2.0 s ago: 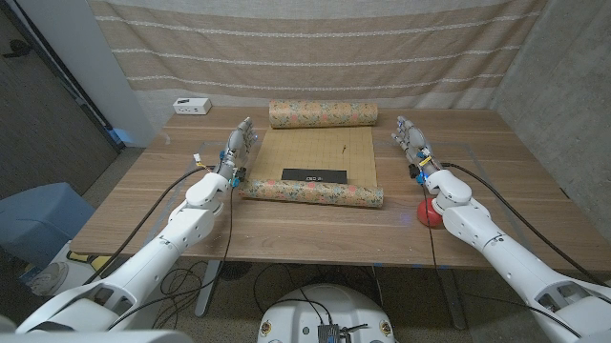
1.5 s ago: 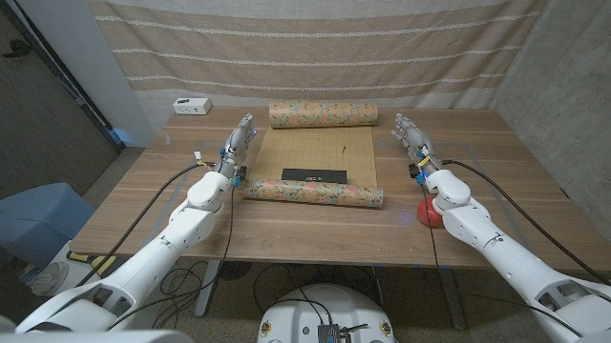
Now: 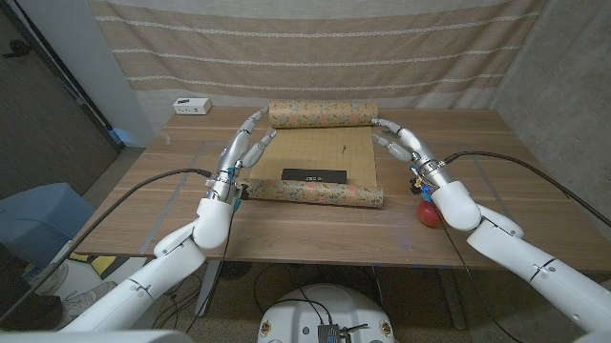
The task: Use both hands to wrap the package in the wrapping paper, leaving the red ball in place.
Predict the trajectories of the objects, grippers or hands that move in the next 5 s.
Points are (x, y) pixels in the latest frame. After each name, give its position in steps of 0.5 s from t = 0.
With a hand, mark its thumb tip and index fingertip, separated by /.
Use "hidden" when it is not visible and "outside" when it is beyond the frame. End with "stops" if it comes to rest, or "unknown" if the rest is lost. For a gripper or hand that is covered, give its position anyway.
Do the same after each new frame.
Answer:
left robot hand: (275, 131)/(267, 108) (282, 143)/(274, 119) (287, 155)/(283, 131) (289, 167)/(287, 141) (290, 177)/(286, 145) (287, 188)/(283, 146) (285, 190)/(282, 147) (283, 193)/(281, 147) (285, 195)/(285, 150) (290, 197)/(293, 153) (293, 198)/(300, 161)
right robot hand: (373, 135)/(372, 121) (367, 150)/(365, 130) (360, 163)/(357, 143) (354, 178)/(348, 154) (350, 192)/(344, 159) (342, 199)/(335, 160) (335, 201)/(327, 161) (329, 203)/(319, 162) (327, 203)/(316, 164) stops

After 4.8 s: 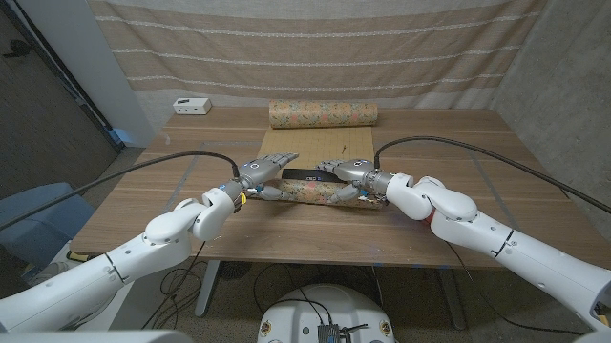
left robot hand: (293, 198)/(298, 155) (293, 198)/(304, 169) (294, 199)/(305, 169) (295, 199)/(307, 169) (294, 198)/(307, 170) (292, 195)/(307, 170) (293, 189)/(302, 168) (295, 182)/(296, 164) (297, 174)/(289, 160) (296, 155)/(292, 147) (295, 136)/(295, 134)
right robot hand: (329, 201)/(316, 167) (328, 198)/(316, 171) (332, 198)/(319, 171) (335, 197)/(322, 171) (337, 198)/(323, 171) (336, 199)/(322, 171) (335, 195)/(323, 172) (334, 190)/(325, 172) (332, 185)/(327, 172) (333, 182)/(330, 167) (333, 179)/(334, 162)

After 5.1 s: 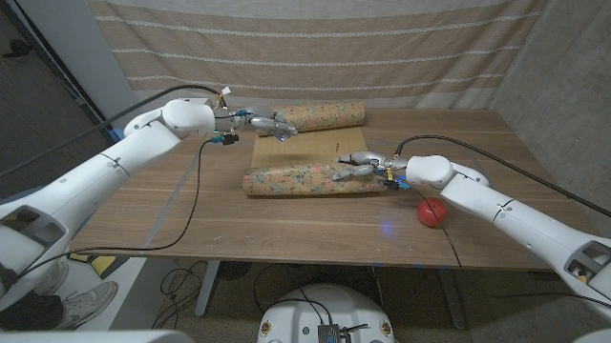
left robot hand: (295, 132)/(296, 131) (292, 127)/(296, 113) (294, 130)/(291, 107) (299, 141)/(301, 115) (302, 166)/(306, 134) (294, 184)/(304, 150) (289, 193)/(301, 156) (286, 197)/(299, 157) (285, 192)/(296, 163) (294, 189)/(299, 154) (298, 202)/(310, 155)
right robot hand: (333, 178)/(334, 161) (331, 173)/(337, 158) (330, 165)/(326, 150) (333, 163)/(329, 142) (332, 179)/(326, 151) (337, 192)/(322, 163) (334, 201)/(319, 168) (331, 204)/(317, 170) (334, 202)/(319, 174) stops

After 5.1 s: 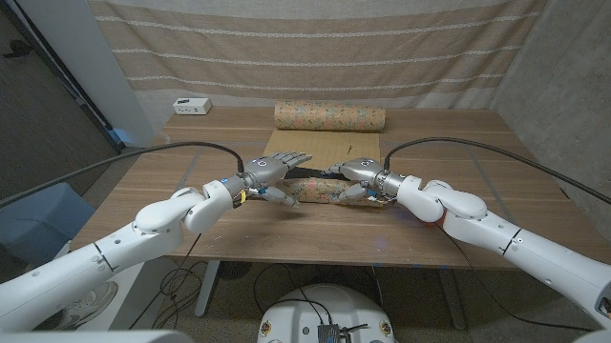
floral wrapping paper: (322, 155) (325, 154) (329, 153) (332, 151) (332, 149) (318, 156) (316, 164) (317, 168) (321, 171) (326, 171) (327, 171)
left robot hand: (298, 205)/(312, 156) (295, 197)/(307, 160) (292, 189)/(302, 164) (291, 180)/(297, 165) (293, 167)/(297, 158) (297, 151)/(300, 147) (298, 149)/(299, 143) (299, 157)/(302, 150) (301, 173)/(308, 165) (304, 179)/(312, 171) (307, 172)/(313, 165)
right robot hand: (335, 200)/(323, 172) (336, 199)/(324, 171) (336, 198)/(325, 170) (337, 196)/(327, 169) (337, 190)/(330, 167) (338, 190)/(325, 173) (336, 192)/(328, 179) (335, 191)/(330, 180) (334, 189)/(331, 178) (334, 187)/(333, 176) (333, 185)/(335, 173)

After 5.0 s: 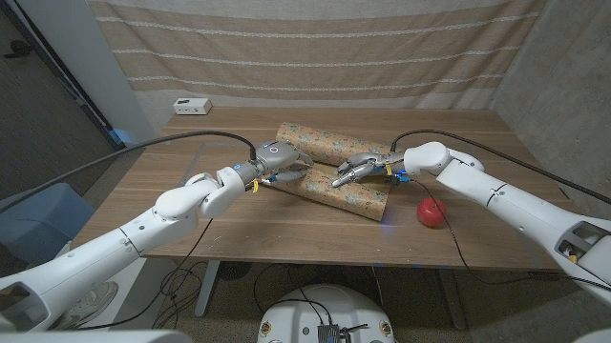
left robot hand: (307, 172)/(313, 165) (306, 170)/(313, 163) (306, 169)/(313, 163) (306, 169)/(312, 162) (307, 169)/(312, 162) (307, 168)/(312, 162) (307, 168)/(313, 161) (307, 167)/(313, 160) (307, 176)/(314, 160) (306, 187)/(313, 162) (299, 188)/(308, 164)
right robot hand: (333, 185)/(335, 173) (336, 178)/(332, 160) (337, 167)/(330, 154) (336, 165)/(331, 151) (333, 173)/(328, 161) (330, 181)/(325, 169) (328, 184)/(323, 170) (327, 187)/(322, 171) (325, 187)/(319, 171) stops

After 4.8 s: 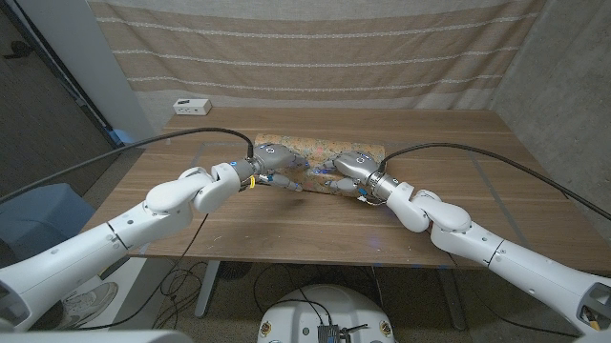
left robot hand: (302, 190)/(309, 166) (295, 185)/(305, 161) (291, 180)/(302, 155) (292, 175)/(302, 151) (291, 172)/(301, 148) (290, 169)/(297, 150) (288, 171)/(295, 157) (289, 172)/(296, 161) (291, 174)/(297, 161) stops
right robot hand: (322, 184)/(316, 169) (325, 184)/(316, 168) (328, 185)/(315, 165) (328, 186)/(314, 159) (327, 180)/(314, 155) (328, 179)/(318, 156) (330, 187)/(325, 166) (329, 191)/(327, 171) (330, 186)/(327, 170) (332, 181)/(326, 169) (333, 193)/(320, 174)

